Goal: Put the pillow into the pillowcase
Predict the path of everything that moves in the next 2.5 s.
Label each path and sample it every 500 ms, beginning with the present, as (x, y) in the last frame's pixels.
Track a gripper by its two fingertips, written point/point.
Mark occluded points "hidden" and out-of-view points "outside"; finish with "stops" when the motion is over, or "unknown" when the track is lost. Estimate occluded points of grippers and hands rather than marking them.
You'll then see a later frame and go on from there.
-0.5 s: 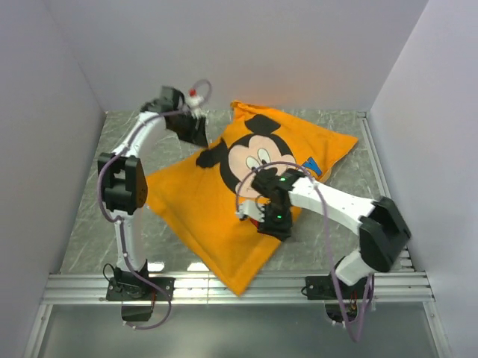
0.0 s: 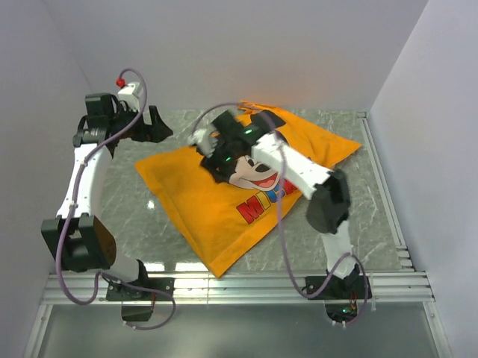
orange Mickey Mouse pillowcase with pillow: (240, 180) (240, 180) (237, 192) (234, 206) (242, 200) (243, 199)
robot's left gripper: (153, 129)/(172, 132) (166, 161)/(183, 160) (165, 175)/(181, 172) (170, 184)/(185, 180) (179, 155)/(196, 155) (145, 154)/(168, 159)
robot's right gripper: (218, 181)/(223, 168) (304, 128)/(316, 124) (291, 188)/(299, 187) (288, 202)/(297, 199) (302, 180)/(319, 173) (306, 184)/(329, 178)

